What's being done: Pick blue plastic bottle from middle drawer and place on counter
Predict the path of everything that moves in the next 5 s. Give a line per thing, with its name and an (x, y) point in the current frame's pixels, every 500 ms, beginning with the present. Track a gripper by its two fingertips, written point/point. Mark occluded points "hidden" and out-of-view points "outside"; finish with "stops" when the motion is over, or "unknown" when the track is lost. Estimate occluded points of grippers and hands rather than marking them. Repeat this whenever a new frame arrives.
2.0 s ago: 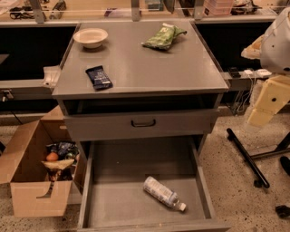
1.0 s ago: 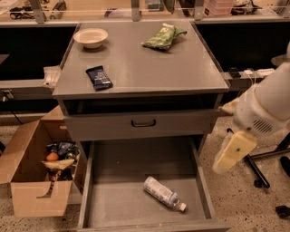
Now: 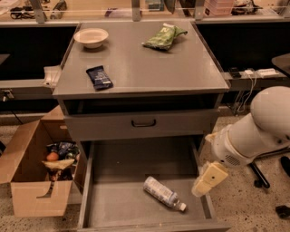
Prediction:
clear plastic bottle with blue-white label: (164, 193) (164, 193) (164, 193) (164, 193) (164, 193) (164, 193) (164, 193) (162, 185) (161, 162) (168, 145) (176, 141)
robot gripper with yellow fingers: (195, 193)/(206, 138) (184, 200)/(194, 148) (174, 207)/(183, 159) (167, 208)/(177, 165) (161, 208)/(172, 170) (158, 206)/(169, 177) (157, 203)/(168, 185) (157, 192)/(166, 178) (155, 169)/(163, 153) (161, 152)/(169, 135) (169, 148)/(177, 131)

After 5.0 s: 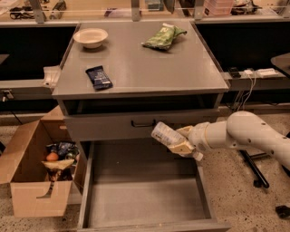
clear plastic bottle with blue-white label: (176, 141) (176, 131) (178, 115) (178, 91) (177, 67) (173, 51) (159, 47) (155, 55) (155, 57) stops
robot gripper with yellow fingers: (169, 148)/(177, 131) (169, 139)/(177, 119) (171, 126)/(178, 100) (171, 102)/(179, 78) (171, 78)/(180, 56) (166, 60)/(176, 41) (152, 54)/(162, 40) (147, 61)/(158, 46) (147, 62)/(158, 48) (145, 61)/(158, 41) (143, 60)/(159, 34)

